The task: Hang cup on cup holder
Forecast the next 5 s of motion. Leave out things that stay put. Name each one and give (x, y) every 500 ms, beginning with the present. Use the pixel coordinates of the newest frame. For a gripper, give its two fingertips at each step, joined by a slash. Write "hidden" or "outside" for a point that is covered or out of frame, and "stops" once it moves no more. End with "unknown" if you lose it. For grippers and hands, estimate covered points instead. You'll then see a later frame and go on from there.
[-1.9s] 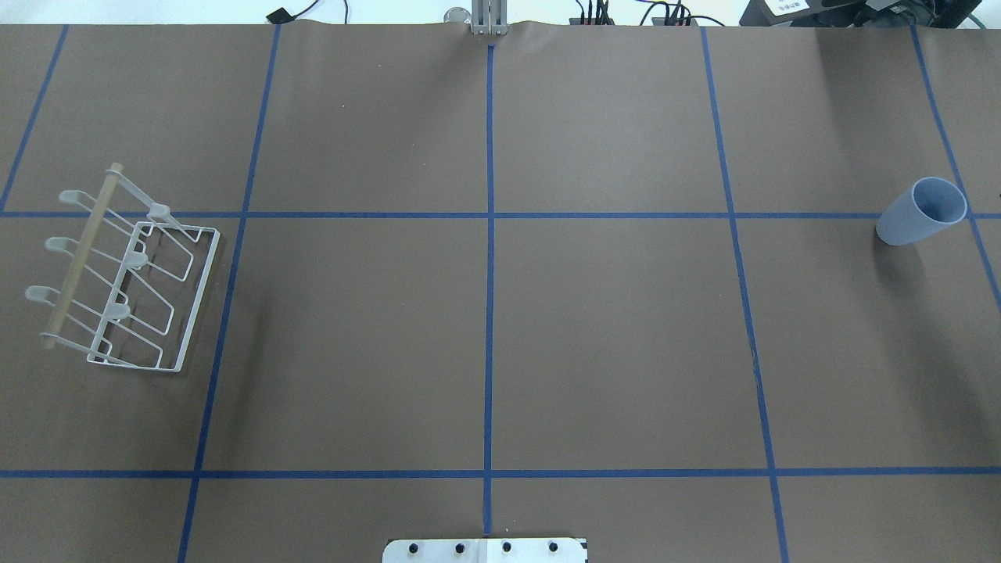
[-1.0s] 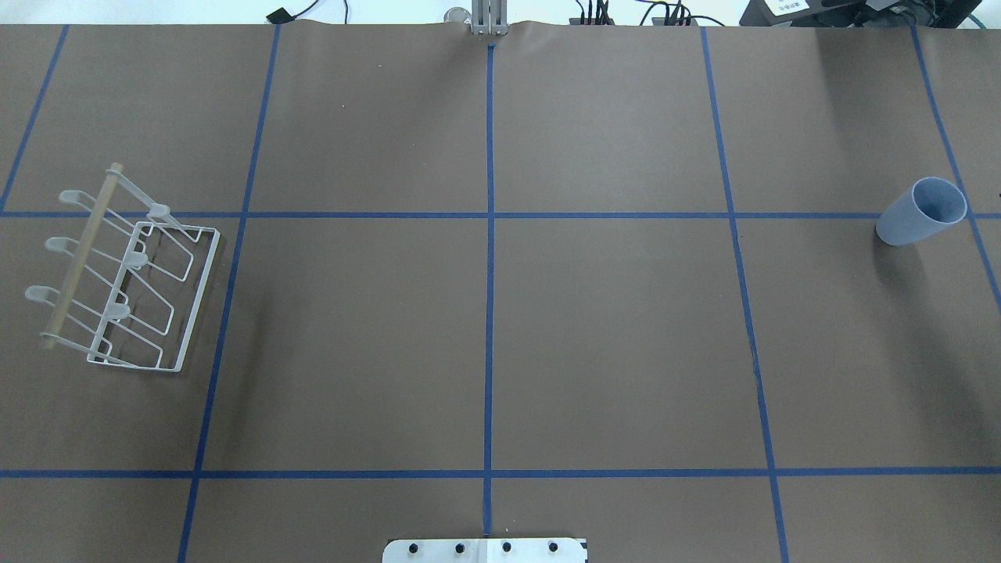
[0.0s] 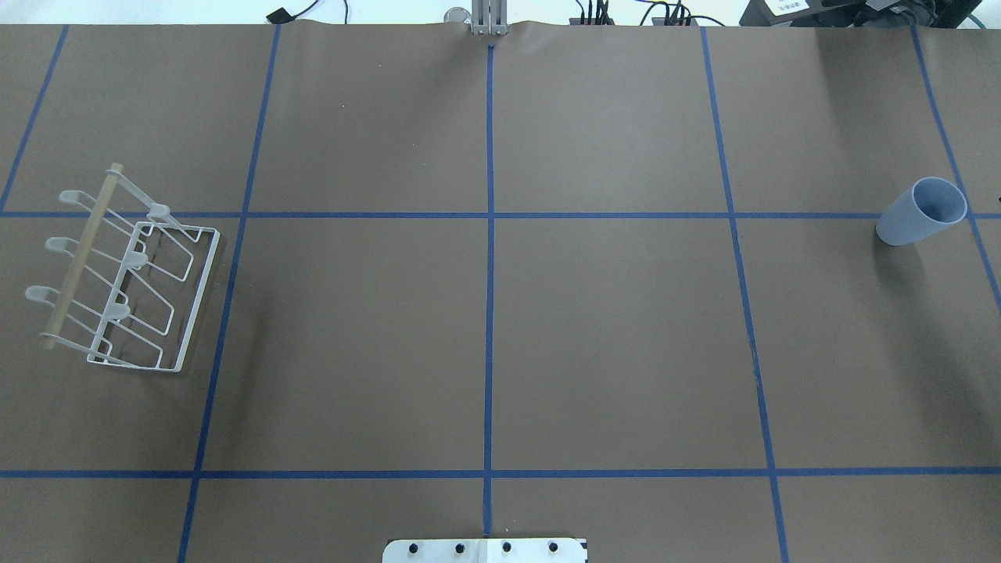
light blue cup: (921, 211) (921, 211) (921, 211) (921, 211) (921, 211) (921, 211) (921, 211) (921, 211) (921, 211) (915, 200) (903, 172)
robot's right gripper: outside outside (987, 195)/outside (962, 185)/outside (956, 189)/outside (951, 192)/outside (939, 196)/(995, 190) (939, 204)/(995, 198) (935, 210)/(969, 205) (942, 193)/(945, 193) (928, 168)/(931, 168)

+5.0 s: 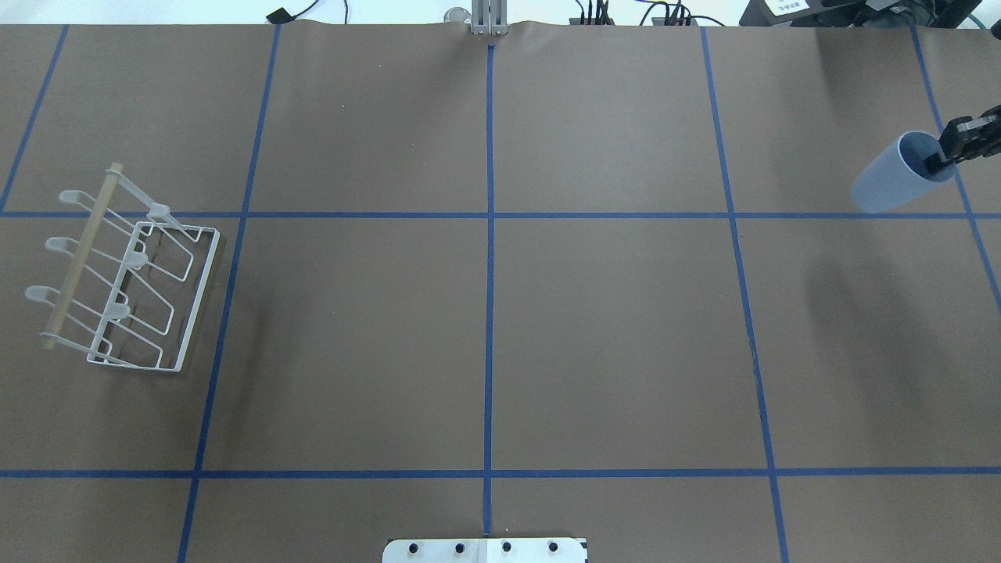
light blue cup: (903, 172) (852, 151) (790, 107) (675, 105) (598, 107) (554, 122) (519, 147) (505, 165) (500, 180) (501, 193) (503, 206)
robot's left gripper: outside outside/(21, 139) (74, 128)/(129, 124) (96, 125)/(150, 118) (191, 147)/(237, 127) (287, 169)/(313, 122) (369, 227)/(373, 163) (382, 240)/(380, 175) (405, 248)/(387, 180) (432, 258)/(405, 187) (438, 244)/(406, 170)
robot's right gripper: (928, 168)/(930, 168) (879, 153)/(881, 154) (827, 113)/(829, 115) (700, 127)/(702, 129) (623, 134)/(624, 137) (585, 155)/(585, 158) (550, 179)/(551, 183) (534, 197)/(535, 200) (526, 213)/(527, 216) (514, 224)/(515, 228) (522, 239)/(523, 243)

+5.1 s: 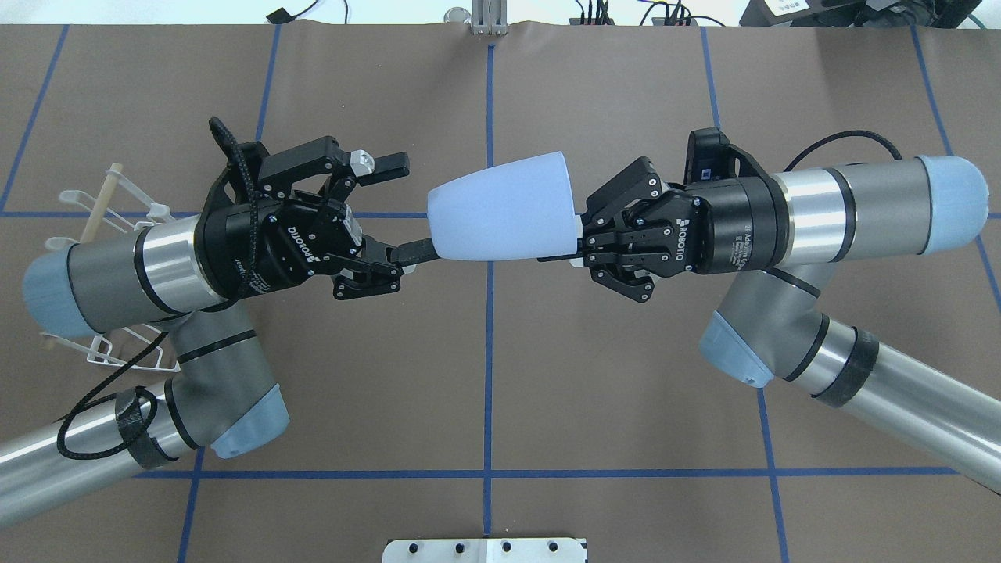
light blue cup: (504, 210) (507, 213) (509, 217) (508, 221) (501, 215) (486, 192) (471, 168) (378, 95) (200, 7) (131, 16) (102, 42)
robot's left gripper: (439, 243)/(406, 168) (456, 256)/(424, 181) (476, 268)/(445, 193) (490, 262)/(463, 188) (493, 257)/(469, 192) (491, 254)/(471, 197) (450, 206)/(433, 153) (323, 97)/(323, 47) (146, 11)/outside (74, 15)/outside (66, 48)/(102, 25)
robot's right gripper: (532, 244)/(532, 248) (538, 251)/(539, 255) (535, 253)/(535, 257) (534, 257)/(534, 260) (534, 249)/(536, 268) (556, 206)/(559, 276) (633, 158)/(631, 232) (716, 166)/(715, 213) (752, 159)/(763, 193) (823, 137)/(853, 152) (891, 124)/(939, 122)

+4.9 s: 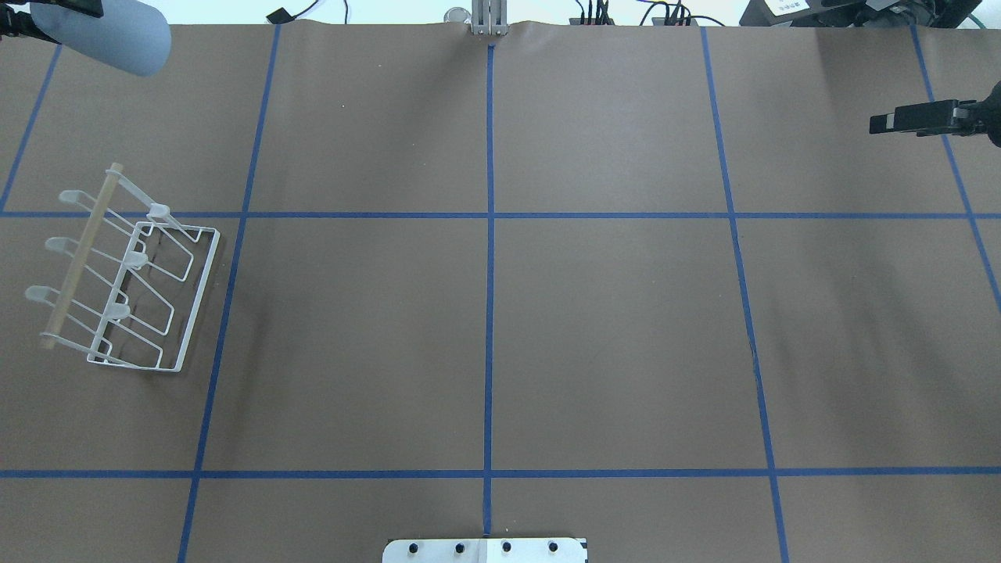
light blue cup: (103, 30) (101, 78) (107, 141) (124, 173) (135, 185) (143, 193) (149, 201) (155, 209) (164, 215) (184, 227) (183, 232)
robot's left gripper: (65, 37)/(99, 13) (56, 81)/(99, 64) (66, 140)/(115, 123) (87, 173)/(138, 156) (97, 180)/(147, 164) (106, 189)/(156, 175) (113, 194)/(162, 182) (122, 204)/(170, 192) (122, 206)/(171, 194) (111, 202)/(173, 186) (61, 168)/(125, 159)
robot's right gripper: (873, 125)/(917, 127) (925, 127)/(980, 118) (935, 114)/(992, 102) (927, 111)/(984, 105) stops

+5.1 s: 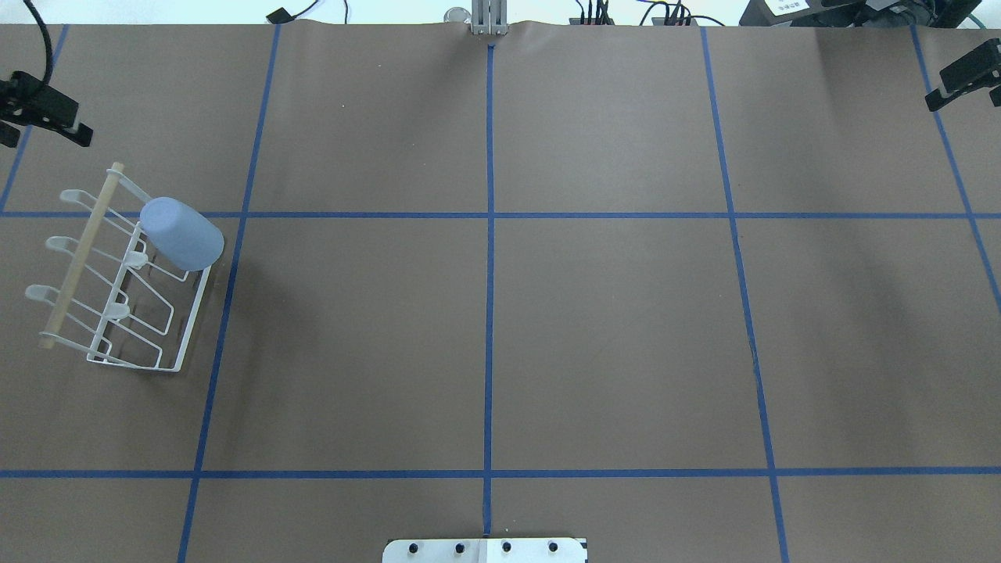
robot's left gripper: (23, 144)/(89, 143) outside outside outside outside outside outside stops
robot's right gripper: (930, 106)/(989, 101) (969, 106)/outside outside outside (994, 199)/outside (988, 188)/outside (996, 198)/outside (980, 196)/outside stops

